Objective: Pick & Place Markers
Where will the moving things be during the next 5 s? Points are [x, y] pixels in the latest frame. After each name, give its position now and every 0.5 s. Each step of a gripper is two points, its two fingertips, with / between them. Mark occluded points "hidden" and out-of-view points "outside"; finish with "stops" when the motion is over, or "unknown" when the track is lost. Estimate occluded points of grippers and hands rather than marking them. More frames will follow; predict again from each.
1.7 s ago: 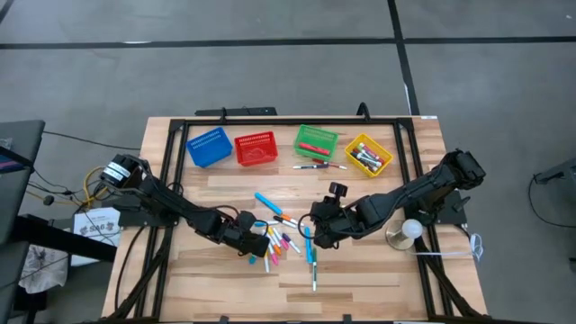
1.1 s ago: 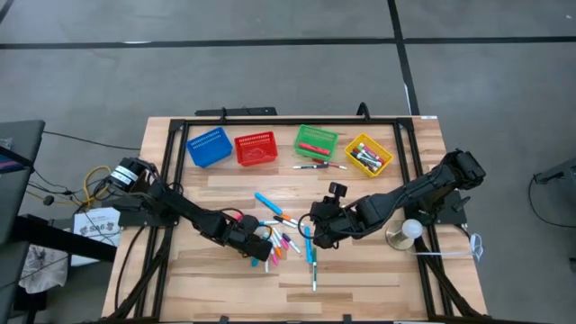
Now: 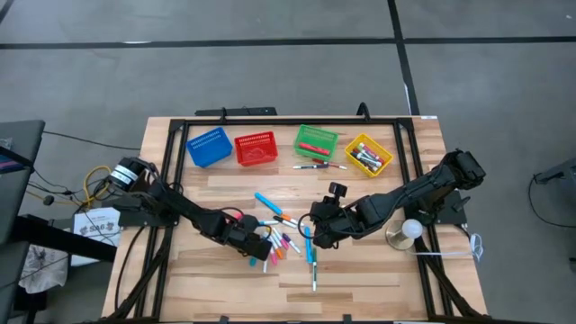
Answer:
teal marker with white end: [256, 251] [259, 237] [261, 223] [264, 210] [261, 201] [259, 192] [265, 187] [269, 185] [272, 184] [273, 184] [284, 174]
robot's left gripper: [255, 248]/[259, 250] [259, 243]/[263, 244] [265, 221]/[268, 223] [265, 209]/[267, 212] [263, 195]/[263, 200] [260, 193]/[261, 198] [265, 184]/[266, 189] [274, 185]/[275, 190] [274, 184]/[275, 189] [275, 187]/[276, 195] [267, 180]/[268, 191]
robot's right gripper: [313, 213]/[315, 205] [314, 213]/[316, 205] [308, 214]/[311, 207] [284, 221]/[284, 213] [282, 188]/[282, 180] [266, 193]/[265, 184] [264, 183]/[264, 171] [264, 179]/[264, 169] [265, 178]/[265, 172] [265, 178]/[265, 175] [271, 167]/[271, 164]

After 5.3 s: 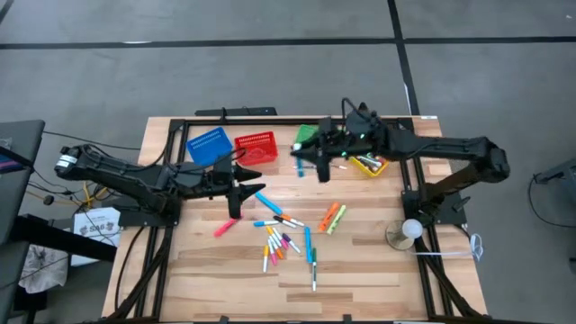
teal marker with white end: [299, 160] [349, 147] [368, 157] stops
robot's left gripper: [263, 175]/[265, 185] [262, 171]/[265, 179] [261, 169]/[264, 176] [261, 169]/[264, 176] [261, 170]/[264, 178] [254, 187]/[257, 194] [225, 210]/[230, 217] [218, 223]/[223, 228] [220, 224]/[225, 230] [222, 222]/[227, 227] [226, 225]/[229, 228]
robot's right gripper: [291, 152]/[291, 149] [346, 133]/[349, 130] [358, 146]/[360, 144] [359, 148]/[363, 144] [352, 145]/[361, 139] [336, 151]/[343, 142] [321, 182]/[325, 171] [313, 186]/[317, 177] [314, 177]/[318, 168] stops

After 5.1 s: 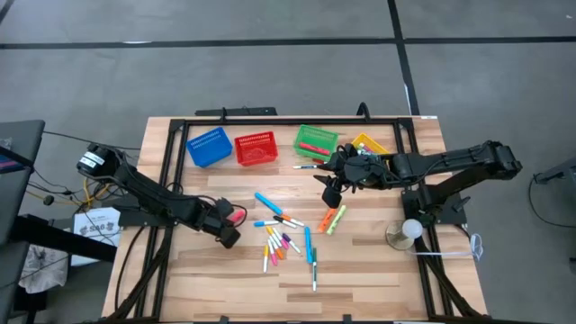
pink highlighter: [229, 221] [220, 184] [210, 149] hidden [214, 149] stops
robot's left gripper: [227, 225]/[230, 228] [233, 200]/[235, 203] [207, 152]/[211, 154] [203, 141]/[207, 143] [206, 148]/[210, 151] [206, 148]/[213, 153] [215, 147]/[222, 153] [244, 175]/[243, 185] [268, 190]/[265, 199] [269, 197]/[266, 206] [268, 201]/[265, 209]

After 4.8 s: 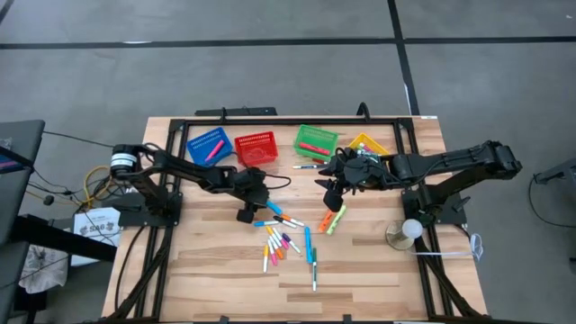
blue highlighter: [268, 203] [269, 204] [264, 190] [236, 156] [215, 141] [208, 142] [206, 143] hidden hidden hidden [207, 147]
robot's left gripper: [268, 199]/[265, 208] [267, 205]/[266, 208] [267, 193]/[266, 197] [232, 149]/[234, 153] [212, 142]/[215, 145] [200, 139]/[203, 143] [205, 143]/[208, 146] [208, 142]/[211, 145] [207, 141]/[212, 146] [208, 139]/[216, 146] [233, 163]/[236, 170]

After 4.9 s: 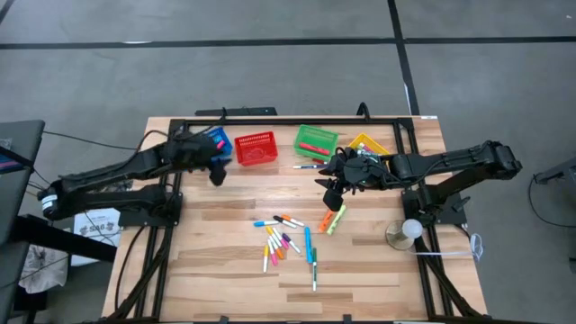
light green highlighter: [337, 220] [337, 220] [337, 220] hidden hidden hidden [318, 214] [283, 184] [272, 177] stops
robot's left gripper: [228, 154]/[232, 161] [245, 185]/[246, 191] [252, 194]/[252, 201] [253, 191]/[254, 197] [253, 190]/[254, 197] [254, 190]/[254, 197] [254, 190]/[254, 197] [254, 190]/[254, 196] [254, 190]/[254, 196] [254, 189]/[254, 196] [252, 198]/[247, 207]
robot's right gripper: [315, 181]/[319, 174] [335, 197]/[337, 190] [343, 222]/[341, 214] [337, 226]/[334, 219] [338, 228]/[335, 222] [336, 228]/[334, 224] [321, 225]/[319, 222] [278, 184]/[278, 179] [264, 178]/[264, 173] stops

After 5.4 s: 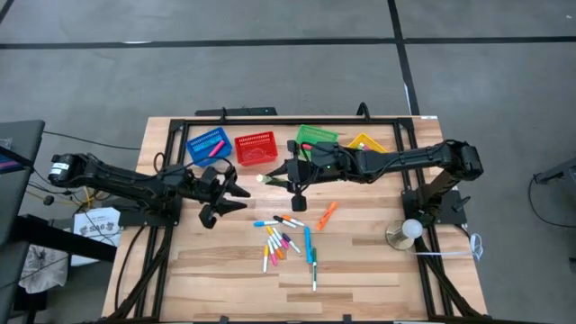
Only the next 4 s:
light green highlighter: [271, 182] [268, 183] [266, 184] [266, 183] [266, 182] [266, 181] [261, 175] [240, 156] [220, 146]
robot's left gripper: [251, 197]/[247, 206] [252, 190]/[250, 200] [262, 179]/[262, 189] [269, 175]/[269, 186] [277, 178]/[277, 189] [278, 181]/[278, 185] [273, 177]/[273, 182] [247, 151]/[250, 155] [222, 143]/[225, 146]
robot's right gripper: [266, 183]/[266, 178] [271, 202]/[269, 197] [261, 184]/[261, 179] [261, 184]/[261, 179] [263, 183]/[262, 178] [263, 185]/[263, 178] [268, 187]/[267, 173] [301, 173]/[301, 155] [318, 177]/[320, 164]

